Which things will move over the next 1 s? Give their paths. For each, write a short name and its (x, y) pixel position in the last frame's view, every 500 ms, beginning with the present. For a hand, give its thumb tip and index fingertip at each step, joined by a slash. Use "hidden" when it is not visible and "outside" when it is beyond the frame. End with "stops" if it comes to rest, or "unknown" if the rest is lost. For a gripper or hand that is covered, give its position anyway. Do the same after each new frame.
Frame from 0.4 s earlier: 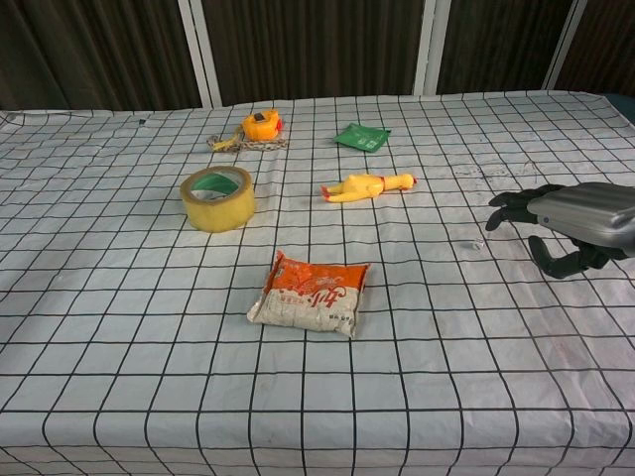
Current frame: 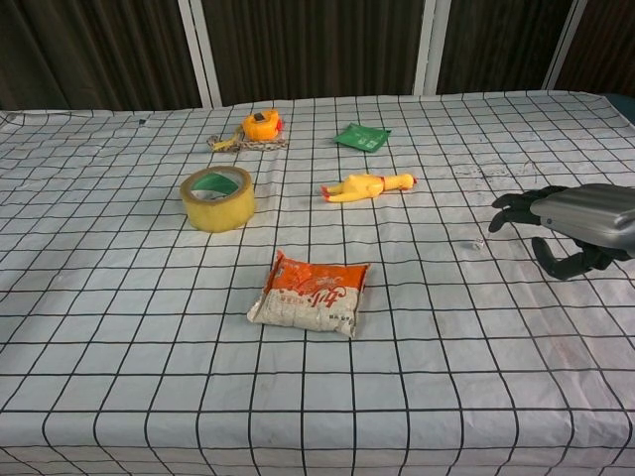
five-fingered robot hand: (536, 239)/(491, 230) (519, 248)/(474, 240) (545, 256)/(499, 248)

